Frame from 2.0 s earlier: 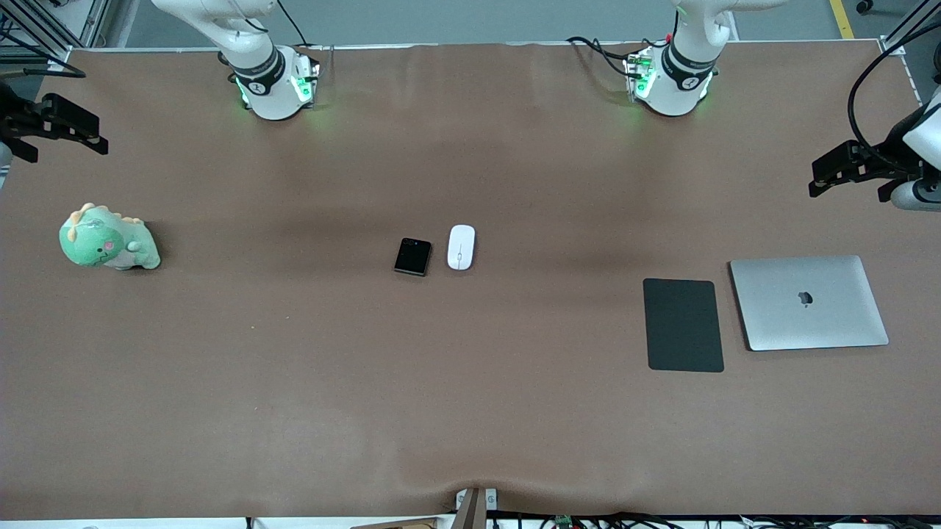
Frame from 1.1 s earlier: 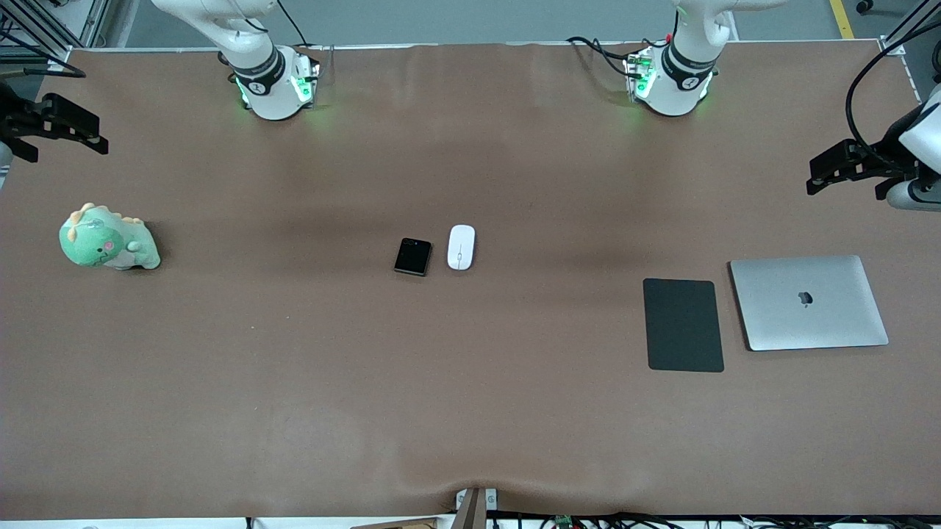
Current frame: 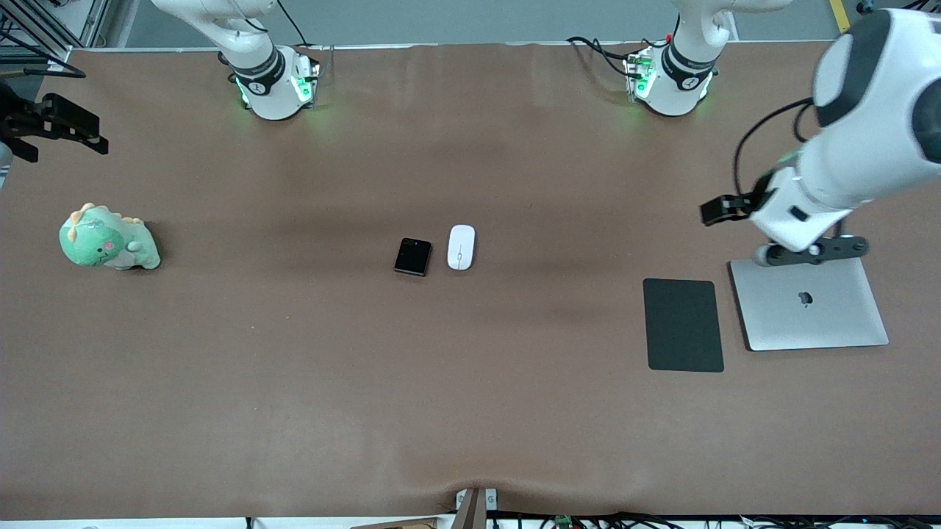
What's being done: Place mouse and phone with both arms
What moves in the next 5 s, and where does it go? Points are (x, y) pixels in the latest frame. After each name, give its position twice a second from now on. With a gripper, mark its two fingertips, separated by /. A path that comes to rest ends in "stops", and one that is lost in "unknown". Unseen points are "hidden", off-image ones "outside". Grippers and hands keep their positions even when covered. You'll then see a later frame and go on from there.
white computer mouse: (462, 247) (462, 247) (462, 247) (462, 247) (462, 247) (462, 247) (462, 247) (462, 247) (463, 259) (498, 282) (579, 304)
robot's left gripper: (708, 220)/(762, 214) (597, 215)/(649, 205) (522, 215)/(571, 207) (468, 226)/(512, 220) (453, 240)/(494, 237) (449, 238)/(486, 239) (444, 239)/(480, 239) (448, 245)/(475, 246) (448, 257)/(473, 257) (478, 281)/(505, 277) (543, 300)/(571, 289)
robot's right gripper: (41, 156)/(106, 149) (40, 156)/(105, 149) (41, 158)/(105, 151) (58, 178)/(119, 170) (58, 184)/(120, 176) (71, 192)/(130, 184) (105, 206)/(160, 196) (201, 241)/(247, 228) (224, 249)/(269, 238) (246, 240)/(292, 234) (291, 258)/(334, 255)

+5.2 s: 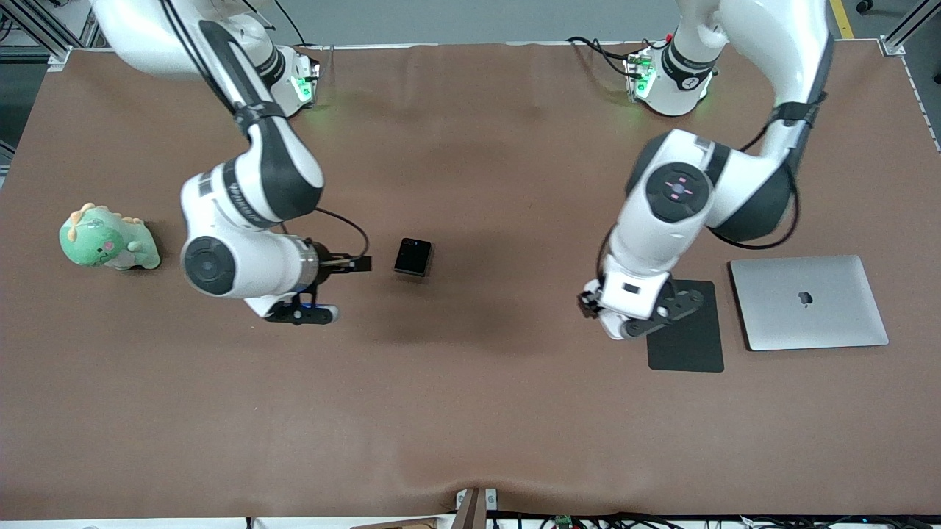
white computer mouse: (615, 313) (677, 323) (703, 322) (692, 328) (691, 338) (684, 345) stops
robot's left gripper: (591, 313)/(618, 301) (660, 327)/(688, 315) (700, 317)/(729, 315) (674, 329)/(701, 329) (680, 337)/(706, 337) (669, 345)/(694, 346) (669, 349)/(708, 350) (698, 322)/(743, 323) (738, 280)/(791, 280) (753, 250)/(809, 250) (770, 223)/(829, 222)
robot's right gripper: (323, 261)/(365, 262) (378, 258)/(419, 262) (390, 257)/(427, 262) (393, 256)/(429, 262) (389, 256)/(425, 261) (390, 254)/(426, 261) (394, 251)/(429, 259) (396, 250)/(431, 258) (397, 251)/(432, 258) (398, 253)/(428, 259) (388, 254)/(416, 261)

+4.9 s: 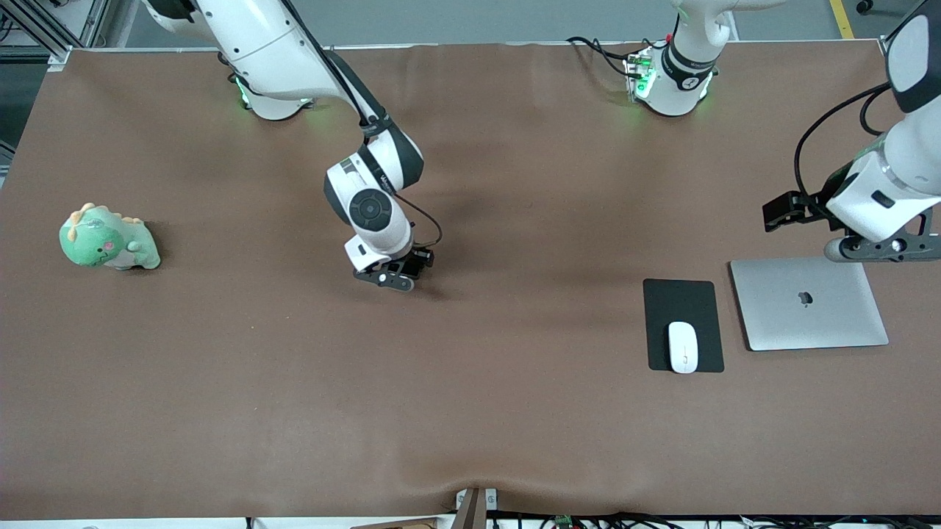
small black phone: (410, 260) (348, 259) (261, 263) (216, 262) stops
robot's left gripper: (769, 227)/(828, 226) (787, 181)/(849, 183) (786, 170)/(848, 173) (789, 170)/(853, 173) stops
robot's right gripper: (393, 255)/(421, 262) (330, 252)/(362, 260) (244, 259)/(274, 264) (199, 260)/(229, 261) (193, 256)/(221, 256) (191, 255)/(226, 253) (176, 268)/(213, 264) (123, 298)/(167, 289) (49, 311)/(109, 300) (34, 259)/(104, 252) (20, 168)/(94, 164)

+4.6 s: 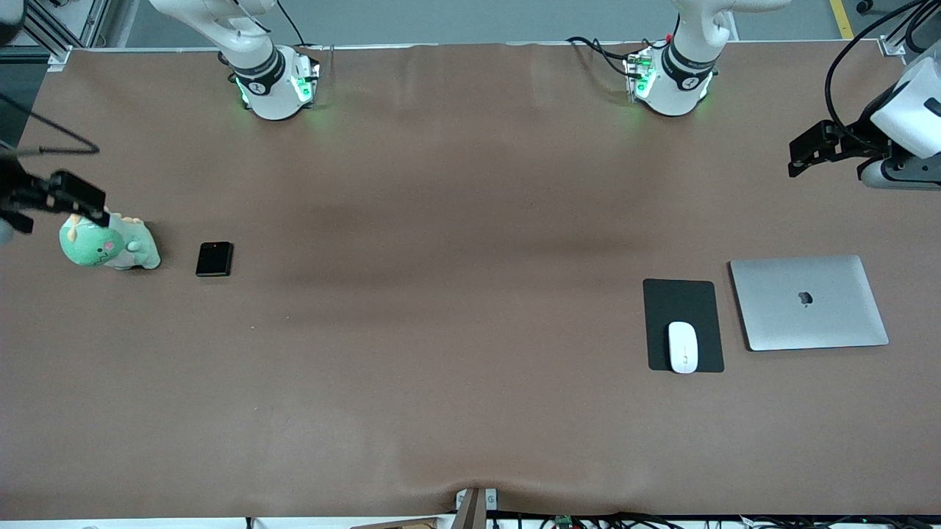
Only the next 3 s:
robot's right gripper: (34, 226)/(106, 220) (24, 149)/(97, 144) (43, 123)/(110, 118) (72, 153)/(132, 149) stops

